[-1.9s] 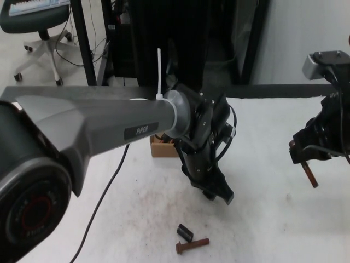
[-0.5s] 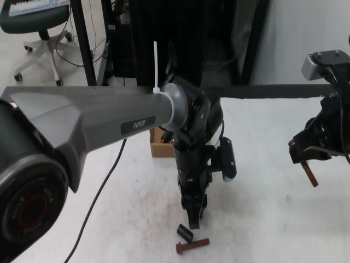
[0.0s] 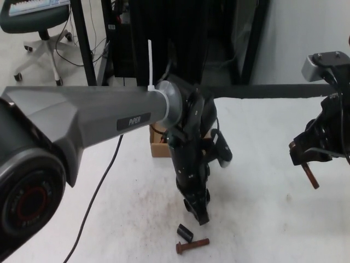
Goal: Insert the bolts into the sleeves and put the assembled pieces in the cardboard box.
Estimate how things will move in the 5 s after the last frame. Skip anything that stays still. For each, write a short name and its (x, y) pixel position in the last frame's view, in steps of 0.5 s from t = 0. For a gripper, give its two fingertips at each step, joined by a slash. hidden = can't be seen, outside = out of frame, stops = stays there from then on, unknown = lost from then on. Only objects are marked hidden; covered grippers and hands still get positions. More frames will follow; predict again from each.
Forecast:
rusty bolt: (304, 165) (302, 165) (301, 165) (301, 165) (301, 165) (294, 158) (267, 107) (236, 65) (203, 97) (197, 103) (197, 102)
black sleeve: hidden (199, 208) (200, 207) (201, 207) (202, 208) (183, 194) (182, 182) (181, 176) (156, 180) (148, 194) (143, 211)
left gripper: (194, 202)/(201, 214) (190, 202)/(211, 215) (193, 207)/(210, 212) (197, 212)/(209, 210) (199, 212)/(207, 209) (180, 196)/(188, 196) (181, 179)/(188, 186) (181, 167)/(188, 180) (155, 173)/(161, 185) (146, 190)/(151, 200) (142, 210)/(146, 217)
right gripper: (291, 151)/(295, 163) (289, 151)/(293, 163) (289, 151)/(293, 163) (288, 151)/(292, 163) (288, 151)/(292, 163) (283, 143)/(285, 155) (260, 88)/(260, 99) (233, 41)/(229, 52) (201, 73)/(197, 86) (195, 79)/(191, 92) (195, 78)/(191, 91)

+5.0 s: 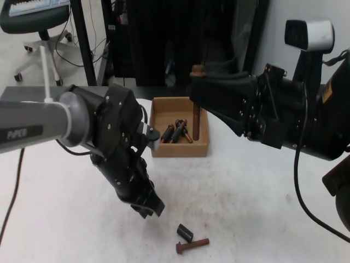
rusty bolt: (197, 102) (197, 104) (197, 106) (197, 106) (195, 100) (185, 99) (171, 103) (161, 117) (158, 130) (156, 134) (154, 138)
black sleeve: (143, 211) (139, 215) (136, 216) (143, 194) (152, 154) (154, 146) (156, 159) (156, 162) (157, 167) (155, 156) (152, 143)
left gripper: (142, 210)/(146, 217) (136, 211)/(143, 221) (133, 212)/(140, 221) (141, 191)/(147, 199) (150, 151)/(156, 161) (153, 142)/(161, 155) (154, 156)/(162, 170) (154, 158)/(162, 173) (156, 163)/(163, 179) (153, 152)/(161, 168) (150, 137)/(158, 154)
right gripper: (195, 78)/(191, 91) (194, 80)/(190, 93) (194, 81)/(190, 95) (194, 81)/(190, 95) (193, 76)/(189, 89) (184, 75)/(179, 88) (172, 79)/(164, 94) (162, 94)/(154, 109) (158, 108)/(151, 122) (156, 110)/(149, 126) (155, 111)/(148, 129)

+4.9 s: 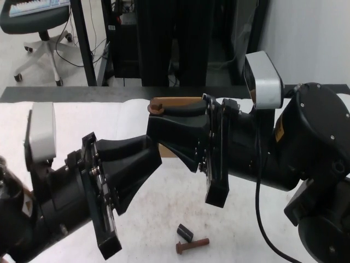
rusty bolt: (155, 135) (149, 148) (154, 164) (156, 115) (178, 87) (177, 102) (176, 118) (172, 131) (161, 134) (164, 134) (164, 134)
black sleeve: (153, 144) (150, 139) (154, 152) (156, 110) (178, 83) (178, 99) (177, 116) (172, 130) (161, 131) (165, 131) (165, 131)
bolt with black sleeve: hidden hidden (178, 132) (178, 132) (178, 132) (178, 132) (178, 132) (181, 135) (188, 144) stops
left gripper: (150, 139)/(159, 156) (148, 132)/(155, 148) (153, 147)/(161, 163) (153, 106)/(159, 116) (174, 81)/(182, 86) (174, 98)/(182, 102) (173, 114)/(181, 118) (169, 111)/(182, 117) (154, 92)/(167, 97) (113, 109)/(125, 116) (80, 158)/(86, 167)
right gripper: (155, 111)/(148, 127) (154, 112)/(148, 139) (185, 67)/(180, 83) (223, 54)/(217, 67) (220, 124)/(218, 136) (238, 156)/(237, 167) (256, 187)/(255, 198) (257, 198)/(258, 210) (248, 193)/(249, 205) (232, 166)/(232, 179) (207, 224)/(204, 243)

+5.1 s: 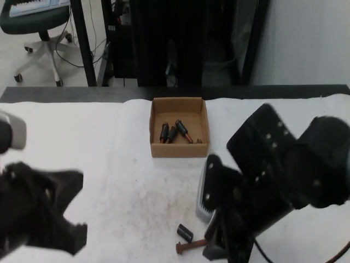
rusty bolt: (192, 245) (192, 245) (192, 245) (192, 243) (192, 237) (192, 233) (191, 234) (186, 220) (198, 191) (206, 187) (206, 190)
black sleeve: (185, 233) (185, 233) (185, 233) hidden hidden hidden hidden hidden (189, 216) stops
left gripper: (77, 173)/(83, 182) (79, 191)/(84, 199) (80, 201)/(85, 209) (80, 201)/(85, 209) (80, 202)/(85, 210) (79, 205)/(84, 213) (79, 206)/(84, 214) (79, 206)/(84, 214) (79, 206)/(84, 214) (80, 207)/(85, 214) (82, 210)/(87, 218)
right gripper: (206, 236)/(204, 255) (198, 226)/(196, 247) (192, 226)/(191, 248) (188, 233)/(188, 256) (186, 229)/(186, 253) (185, 224)/(185, 246) (185, 228)/(184, 242) (181, 215)/(179, 225) (193, 185)/(191, 194) (200, 180)/(198, 189) (200, 183)/(198, 192)

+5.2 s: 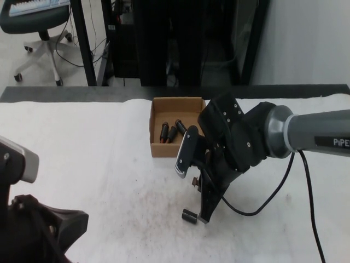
black sleeve: (189, 216) (189, 216) (189, 216) (189, 216) (189, 216) (186, 213) (172, 199) (160, 189) (166, 201) (170, 208) (170, 208)
left gripper: (83, 213)/(87, 221) (82, 216)/(87, 224) (82, 220)/(87, 228) (87, 228)/(92, 236) (87, 228)/(92, 236) (87, 228)/(92, 236) (87, 228)/(92, 236) (88, 224)/(93, 232) (89, 215)/(94, 223) (95, 209)/(101, 217) (108, 210)/(119, 217)
right gripper: (201, 181)/(199, 190) (203, 182)/(199, 196) (202, 178)/(199, 194) (196, 185)/(191, 204) (189, 201)/(184, 218) (184, 207)/(181, 217) (169, 195)/(171, 203) (154, 188)/(163, 193) (159, 197)/(172, 203) (168, 189)/(182, 197) (182, 158)/(194, 166)

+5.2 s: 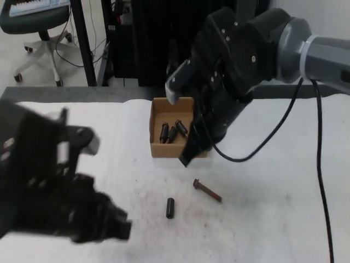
black sleeve: (170, 208) (170, 208) (170, 208) (170, 208) (170, 208) (170, 208) (170, 208) (171, 208) (169, 194) (148, 144) (97, 172)
left gripper: (114, 210)/(126, 218) (156, 181)/(171, 189) (161, 201)/(176, 204) (152, 204)/(172, 205) (156, 208)/(175, 211) (158, 213)/(178, 216) (161, 217)/(179, 219) (167, 214)/(177, 215) (165, 198)/(174, 200) (144, 149)/(153, 150) (93, 175)/(102, 177)
right gripper: (188, 146)/(199, 154) (242, 149)/(250, 159) (248, 152)/(254, 162) (243, 151)/(249, 161) (241, 150)/(247, 160) (241, 150)/(246, 160) (240, 150)/(246, 160) (240, 150)/(246, 160) (238, 147)/(244, 157) (227, 142)/(233, 152) (214, 165)/(219, 176)

